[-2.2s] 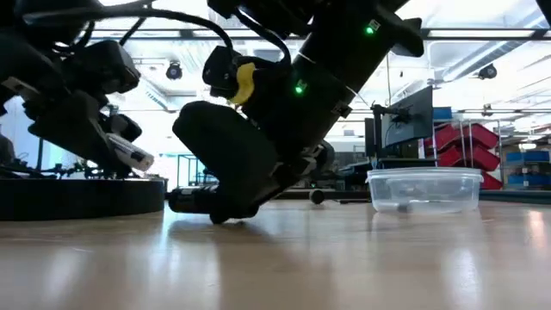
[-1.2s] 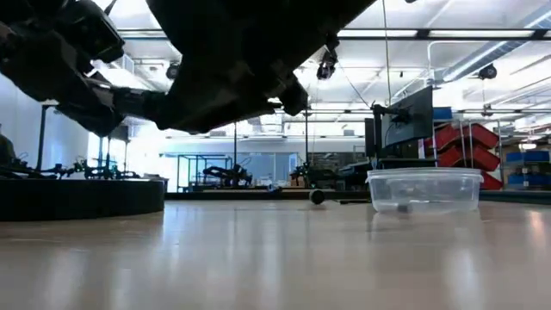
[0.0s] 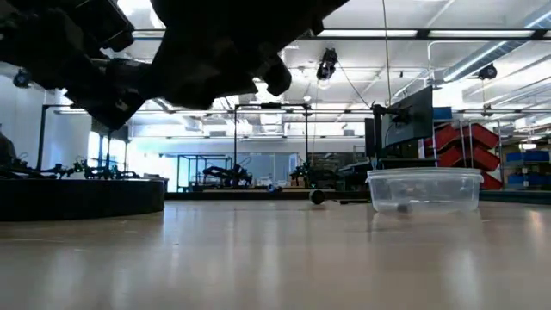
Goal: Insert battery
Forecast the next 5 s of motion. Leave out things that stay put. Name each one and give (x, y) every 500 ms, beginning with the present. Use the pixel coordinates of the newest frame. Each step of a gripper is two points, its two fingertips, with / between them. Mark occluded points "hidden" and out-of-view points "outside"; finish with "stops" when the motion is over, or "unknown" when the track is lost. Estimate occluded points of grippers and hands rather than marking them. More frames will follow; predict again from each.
black flashlight: (145, 81) (144, 83) (142, 85) (144, 86) (135, 53) (129, 24) (136, 33) (170, 118) (203, 203) (197, 202) (191, 201)
white battery holder: (93, 69) hidden hidden hidden hidden hidden hidden hidden (40, 211) (20, 212) (9, 214)
left gripper: (117, 126)/(133, 108) (114, 120)/(132, 104) (111, 114)/(130, 100) (113, 113)/(131, 100) (103, 73)/(123, 63) (101, 43)/(122, 35) (119, 49)/(135, 41) (163, 101)/(167, 96) (207, 152)/(198, 152) (139, 154)/(139, 149) (47, 190)/(63, 182)
right gripper: (148, 95)/(162, 88) (140, 99)/(156, 92) (132, 103)/(150, 96) (129, 106)/(149, 99) (116, 69)/(137, 63) (108, 38)/(130, 33) (117, 31)/(133, 24) (159, 34)/(146, 13) (201, 36)/(158, 2) (189, 79)/(193, 73) (185, 106)/(207, 109)

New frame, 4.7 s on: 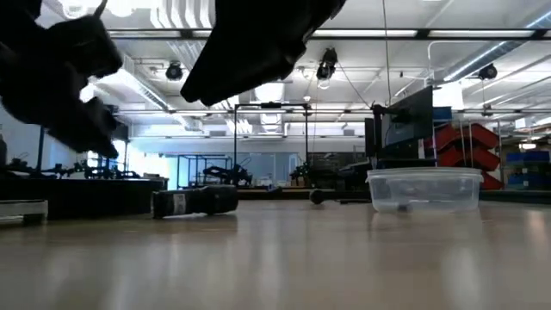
black flashlight: (195, 201) (189, 201) (189, 201) (192, 201) (196, 201) (200, 202) (203, 203) (206, 203) (209, 204) (211, 205) (213, 207)
white battery holder: (12, 212) (7, 215) (5, 214) (2, 214) hidden (12, 167) hidden hidden hidden hidden hidden
left gripper: (112, 155)/(115, 148) (4, 214)/(28, 205) (1, 218)/(20, 211) (0, 219)/(13, 212) (0, 216)/(5, 209) (17, 148)/(44, 142) (83, 22)/(95, 10) (79, 5)/(91, 0) outside outside (164, 11)/(170, 0)
right gripper: (184, 96)/(207, 102) (186, 113)/(207, 114) (175, 102)/(195, 104) (171, 97)/(191, 100) (168, 85)/(187, 90) (163, 42)/(181, 53) (175, 12)/(194, 14) (136, 38)/(159, 52) (93, 12)/(122, 28) outside (129, 0)/(150, 0)

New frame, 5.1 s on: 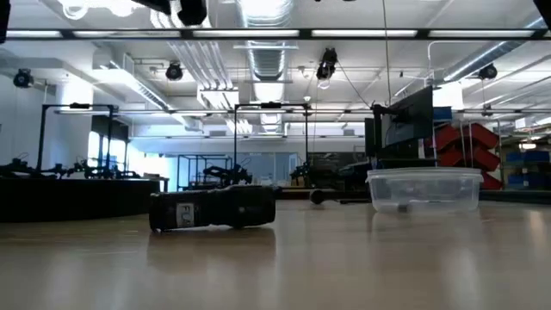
black flashlight: (214, 208) (212, 211) (205, 214) (192, 220) (173, 226) (143, 236) (102, 249) (71, 260) (53, 267) (49, 269) (74, 260)
left gripper: (164, 11)/(170, 0) (117, 22)/(126, 10) (114, 31)/(124, 17) (112, 28)/(122, 14) (110, 31)/(120, 15) (108, 28)/(118, 12) (105, 22)/(115, 9) outside outside outside outside
right gripper: (129, 0)/(150, 0) (126, 0)/(145, 0) (122, 0)/(141, 3) (133, 5)/(148, 3) (154, 10)/(159, 3) (149, 7)/(156, 2) (145, 7)/(153, 2) outside outside outside outside

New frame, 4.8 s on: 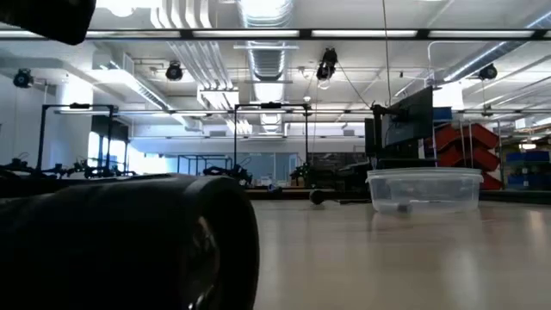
black flashlight: (52, 268) (108, 248) (165, 228) (210, 205) (230, 184) (248, 186) (275, 198) (301, 197) (302, 196) (225, 197) (220, 198)
white battery holder: hidden hidden hidden (342, 90) (331, 123) (332, 161) (351, 182) (392, 176) (400, 167) (380, 166) (350, 166)
black tape roll: (64, 200) (64, 200) (64, 200) (64, 200) (64, 200) (61, 200) (70, 199) (121, 198) stops
clear plastic container: (424, 190) (424, 190) (424, 190) (424, 190) (424, 190) (424, 190) (427, 190) (442, 190) (461, 190) (467, 190) (467, 190)
left gripper: outside outside (191, 241)/(207, 215) (212, 214)/(241, 196) (218, 172)/(245, 158) (216, 161)/(234, 149) (227, 168)/(244, 158) (274, 167)/(288, 162) (318, 185)/(334, 183) (286, 183)/(292, 178) (218, 185)/(223, 181)
right gripper: outside outside outside (337, 98)/(365, 91) (330, 136)/(354, 128) (336, 177)/(352, 170) (361, 196)/(369, 189) (405, 187)/(407, 179) (412, 176)/(415, 169) (390, 177)/(394, 171) (355, 177)/(362, 170)

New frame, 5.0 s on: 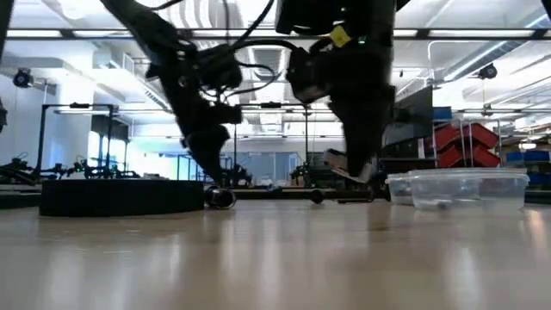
white battery holder: (350, 166) (287, 170) (273, 179) (260, 188) (250, 197) (255, 201) (256, 201) (260, 201) (263, 200) (261, 198) (251, 195)
black tape roll: (121, 198) (112, 198) (102, 198) (92, 199) (84, 199) stops
left gripper: (218, 185)/(223, 181) (208, 203)/(217, 196) (208, 204)/(218, 197) (209, 204)/(219, 198) (209, 205)/(220, 198) (210, 206)/(220, 198) (209, 206)/(219, 198) stops
right gripper: (355, 177)/(362, 170) (287, 179)/(297, 174) (273, 188)/(284, 183) (258, 198)/(271, 192) (248, 204)/(261, 199) (254, 203)/(267, 199) (263, 207)/(277, 205) (271, 208)/(281, 205) (274, 208)/(284, 204) (270, 205)/(279, 200) (257, 201)/(266, 196)

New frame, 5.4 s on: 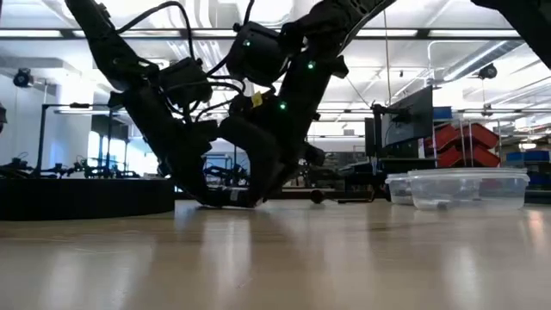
black flashlight: (223, 197) (220, 198) (217, 199) (211, 200) (202, 201) (195, 202) (192, 202) (196, 161) (203, 74) (189, 64) (194, 77)
white battery holder: (245, 198) (239, 199) (233, 200) (227, 201) (222, 203) (219, 203) hidden hidden hidden hidden hidden
left gripper: (207, 206)/(217, 198) (204, 207)/(216, 199) (202, 208)/(214, 199) (202, 196)/(217, 189) (204, 176)/(222, 172) (210, 185)/(228, 180) (214, 217)/(227, 208) (218, 171)/(223, 161) (227, 77)/(229, 64) (212, 67)/(214, 53) (215, 81)/(217, 67)
right gripper: (250, 206)/(260, 201) (247, 203)/(256, 199) (245, 201)/(253, 198) (256, 177)/(263, 175) (276, 138)/(283, 138) (292, 112)/(299, 113) (310, 81)/(317, 83) (324, 50)/(332, 52) (313, 76)/(324, 77) (299, 135)/(307, 136) (297, 177)/(313, 181)

